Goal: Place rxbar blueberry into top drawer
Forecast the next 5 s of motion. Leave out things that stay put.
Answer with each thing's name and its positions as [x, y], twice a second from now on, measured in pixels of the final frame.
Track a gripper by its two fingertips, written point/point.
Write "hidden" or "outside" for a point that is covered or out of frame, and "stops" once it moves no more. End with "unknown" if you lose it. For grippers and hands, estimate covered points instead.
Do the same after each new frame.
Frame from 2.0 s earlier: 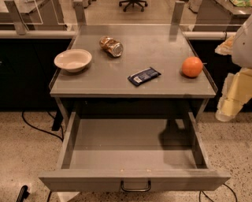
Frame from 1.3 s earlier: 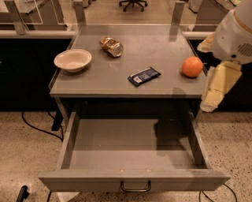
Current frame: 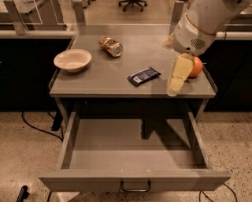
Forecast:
robot gripper: [171, 94]/[164, 46] [165, 92]/[156, 47] [158, 89]/[148, 48] [152, 88]/[141, 49] [148, 88]/[137, 50] [151, 91]/[142, 53] [152, 91]/[142, 54] [148, 89]/[138, 55] [147, 88]/[137, 56] [146, 90]/[137, 56] [147, 92]/[137, 58]

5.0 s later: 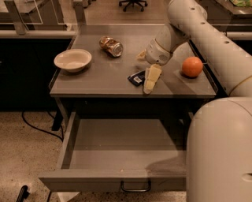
dark blue RXBAR snack bar: [144, 77] [144, 77] [144, 77] [144, 77] [144, 77] [145, 76] [145, 76] [148, 77] [152, 77] [152, 85] [148, 100]
robot gripper: [147, 92]/[137, 58] [145, 92]/[134, 60] [144, 92]/[134, 60] [143, 91]/[134, 62] [139, 87]/[131, 68] [137, 82]/[133, 70] [136, 80]/[133, 71] [139, 79]/[136, 71] [141, 79]/[139, 71] [140, 86]/[138, 77] [136, 99]/[134, 90]

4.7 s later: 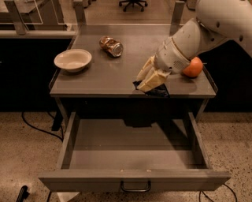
dark blue RXBAR snack bar: [152, 88] [147, 105] [146, 118] [149, 128] [151, 131] [153, 133] [154, 138] [154, 138] [154, 138] [146, 138] [143, 138]
robot gripper: [139, 89]/[137, 80] [134, 104]/[133, 95] [134, 115]/[134, 106] [137, 124]/[138, 116] [140, 127]/[141, 119] [142, 128]/[143, 121] [144, 133]/[146, 126] [144, 133]/[146, 126] [144, 133]/[146, 126] [143, 137]/[148, 123] [145, 144]/[152, 116]

